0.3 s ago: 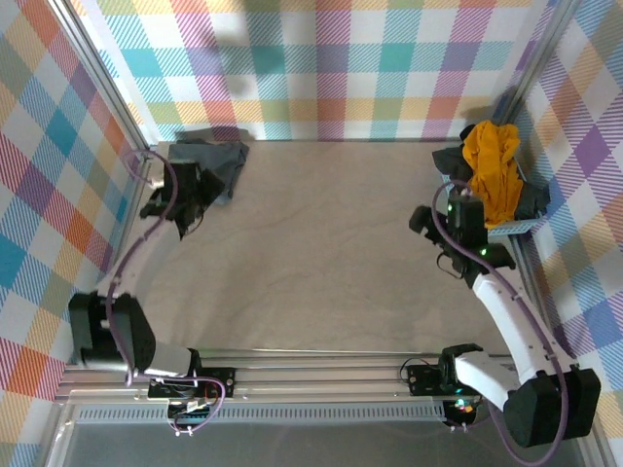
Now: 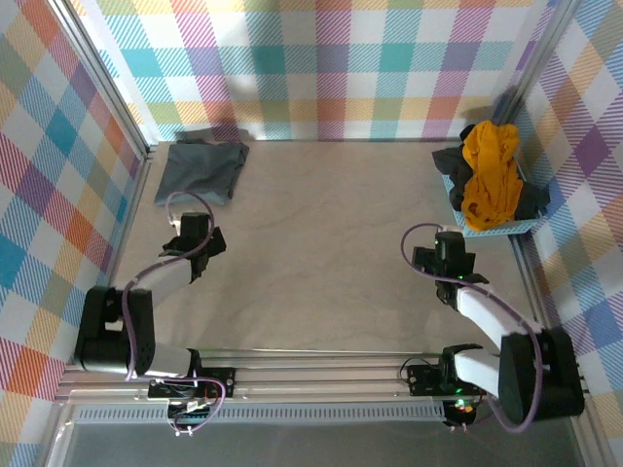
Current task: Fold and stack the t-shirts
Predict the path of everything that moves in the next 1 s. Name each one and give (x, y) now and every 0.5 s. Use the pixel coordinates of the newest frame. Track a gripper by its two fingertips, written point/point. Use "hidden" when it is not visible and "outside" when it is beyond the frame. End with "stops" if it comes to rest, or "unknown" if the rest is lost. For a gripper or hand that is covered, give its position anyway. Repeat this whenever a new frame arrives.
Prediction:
robot's left gripper: (178, 248)/(210, 236) (188, 239)/(221, 232) (190, 237)/(223, 231)
robot's right gripper: (423, 252)/(458, 257) (422, 221)/(455, 225) (417, 226)/(449, 228)

